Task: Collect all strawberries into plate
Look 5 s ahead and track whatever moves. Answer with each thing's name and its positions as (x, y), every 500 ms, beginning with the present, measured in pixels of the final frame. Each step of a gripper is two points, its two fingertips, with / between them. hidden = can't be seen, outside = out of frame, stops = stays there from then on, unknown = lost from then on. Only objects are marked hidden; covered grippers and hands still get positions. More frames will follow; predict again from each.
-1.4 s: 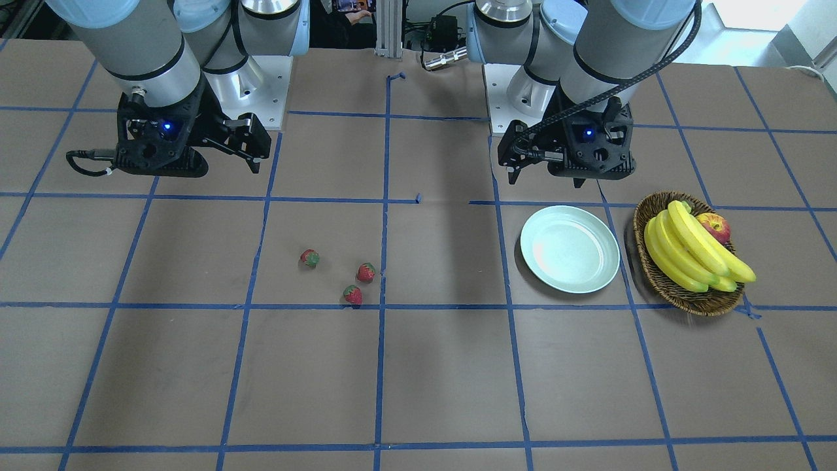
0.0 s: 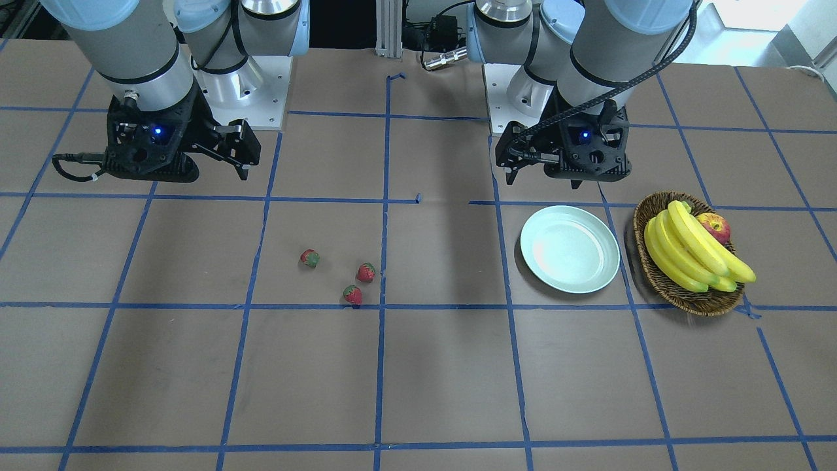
robot's left gripper: (570, 185)/(511, 181) (567, 185)/(510, 183) (566, 186)/(509, 183) (565, 187)/(508, 184) (558, 186)/(502, 183) (556, 186)/(499, 183) (553, 187)/(497, 183) stops
robot's right gripper: (244, 176)/(179, 172) (244, 179)/(179, 174) (247, 182)/(183, 178) (257, 192)/(197, 189) (280, 211)/(223, 209) (308, 240)/(256, 238) (321, 250)/(274, 249) (326, 250)/(280, 250) (326, 252)/(284, 251) (322, 254)/(289, 253) (315, 259)/(298, 259)

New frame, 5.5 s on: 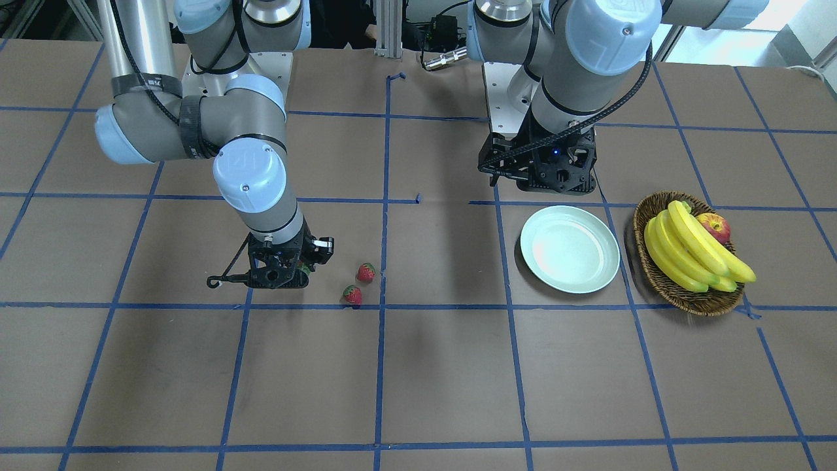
red strawberry with green top: (305, 266) (344, 262) hidden hidden hidden hidden (396, 277) stops
robot's left gripper: (549, 187)/(494, 183) (557, 184)/(501, 181) (563, 184)/(506, 180) (580, 182)/(524, 181) stops
robot's right gripper: (313, 266)/(295, 266) (351, 261)/(332, 261) (398, 252)/(380, 253) (413, 255)/(396, 256) (416, 258)/(399, 259) (419, 258)/(396, 259) (431, 253)/(385, 254) (413, 266)/(363, 267) (371, 278)/(321, 284) (368, 290)/(320, 296) (367, 291)/(325, 296)

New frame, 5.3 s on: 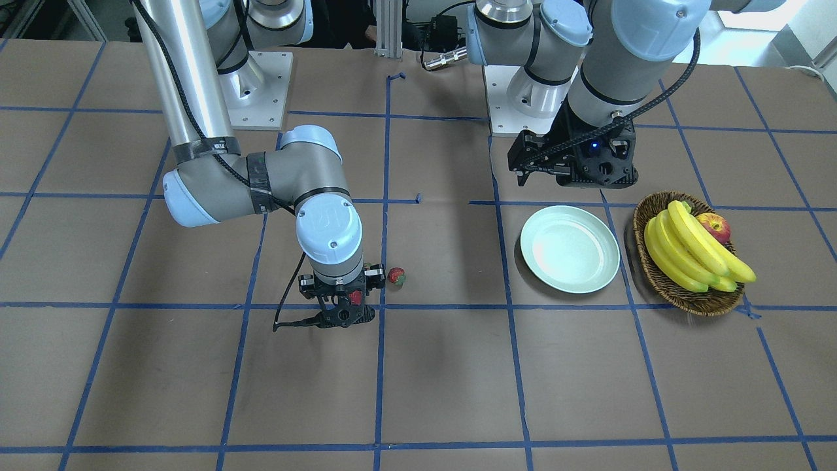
red strawberry: (352, 296) (352, 297) (352, 299) hidden hidden hidden hidden hidden hidden (463, 268) (461, 267)
robot's left gripper: (578, 183)/(522, 182) (575, 184)/(520, 182) (572, 184)/(518, 182) (576, 184)/(521, 182) (586, 182)/(529, 181) (616, 180)/(558, 183) stops
robot's right gripper: (365, 290)/(327, 295) (363, 292)/(329, 297) (355, 295)/(339, 297) (356, 296)/(338, 298) (378, 283)/(360, 286) (424, 257)/(407, 260) (440, 254)/(424, 257) (444, 256)/(428, 259) (449, 255)/(423, 260) (456, 249)/(410, 259) (395, 251)/(344, 260)

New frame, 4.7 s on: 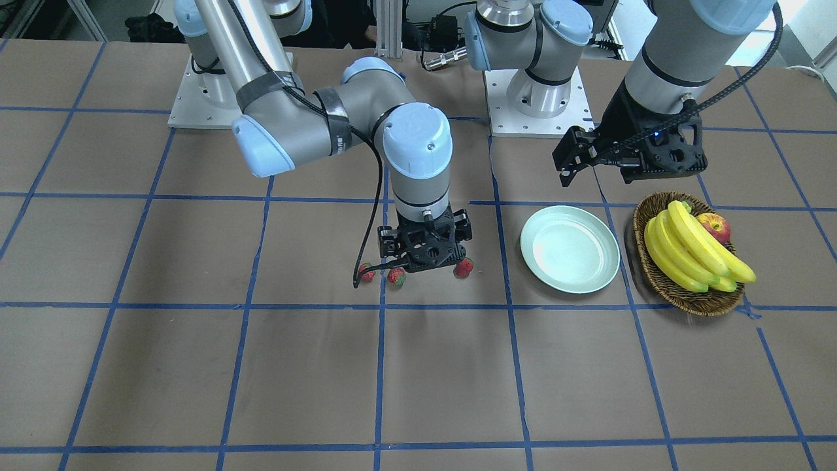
robot's left gripper: (621, 179)/(565, 183) (620, 180)/(563, 183) (615, 180)/(559, 184) (608, 181)/(552, 183) (607, 178)/(552, 181) (609, 175)/(552, 177) (600, 173)/(544, 175) stops
robot's right gripper: (447, 250)/(399, 259) (379, 252)/(327, 263) (369, 260)/(323, 272) (372, 269)/(325, 268) (374, 278)/(337, 254) (373, 276)/(344, 244) (373, 281)/(346, 248) (373, 286)/(349, 253) (374, 287)/(351, 254) (377, 285)/(355, 255) (370, 278)/(362, 266)

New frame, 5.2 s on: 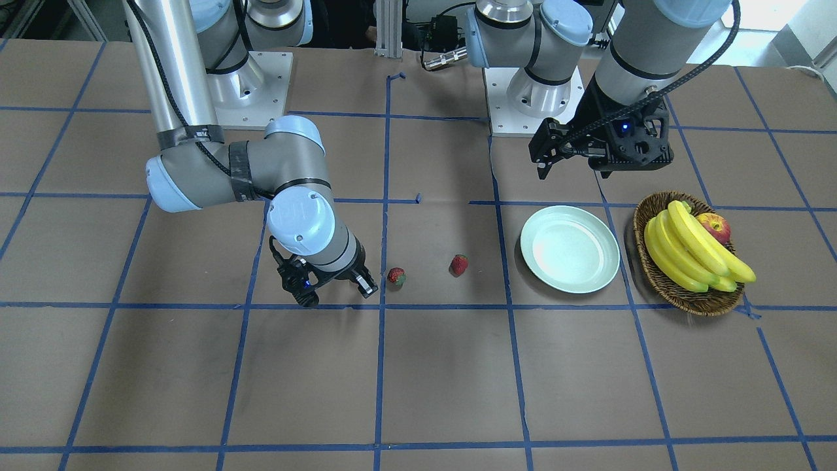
red strawberry: hidden (364, 282) (399, 269) (425, 266) (431, 267) stops
robot's left gripper: (599, 174)/(543, 176) (601, 175)/(544, 176) (603, 179)/(547, 182) (605, 180)/(549, 183) (605, 180)/(548, 183) (605, 180)/(549, 182) (604, 180)/(548, 183) (600, 181)/(544, 185) (578, 187)/(525, 193) (549, 203)/(497, 206) (529, 236)/(480, 239)
robot's right gripper: (367, 281)/(358, 269) (372, 288)/(361, 276) (410, 272)/(395, 265) (439, 263)/(424, 259) (439, 264)/(424, 260) (444, 264)/(417, 258) (451, 259)/(405, 250) (387, 234)/(334, 227) (332, 219)/(274, 213) (292, 192)/(228, 187) (292, 183)/(228, 179)

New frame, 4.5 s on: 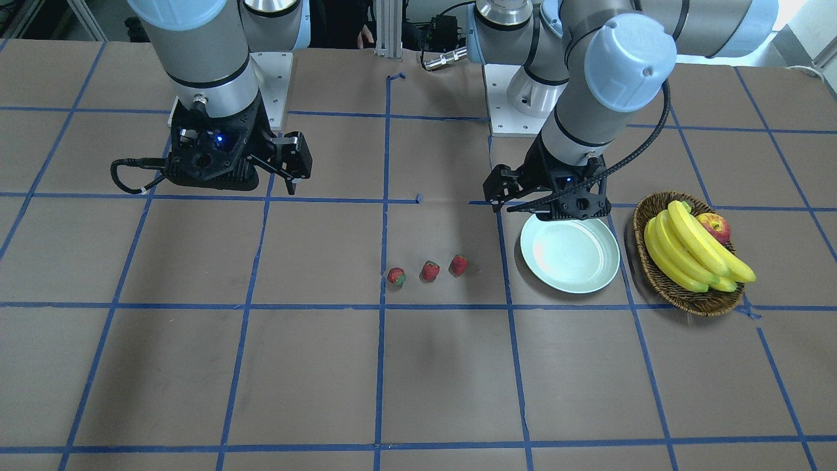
robot's left gripper: (549, 204)/(497, 207) (529, 237)/(479, 240) (510, 254)/(463, 255) (492, 262)/(452, 256) (484, 266)/(447, 257) (481, 269)/(445, 259) (477, 268)/(445, 259) (471, 267)/(449, 260) (470, 264)/(456, 260) (496, 254)/(481, 250) (554, 242)/(539, 237)
robot's right gripper: (292, 192)/(228, 186) (292, 184)/(227, 179) (277, 192)/(215, 186) (281, 196)/(219, 189) (283, 197)/(223, 190) (284, 199)/(225, 193) stops

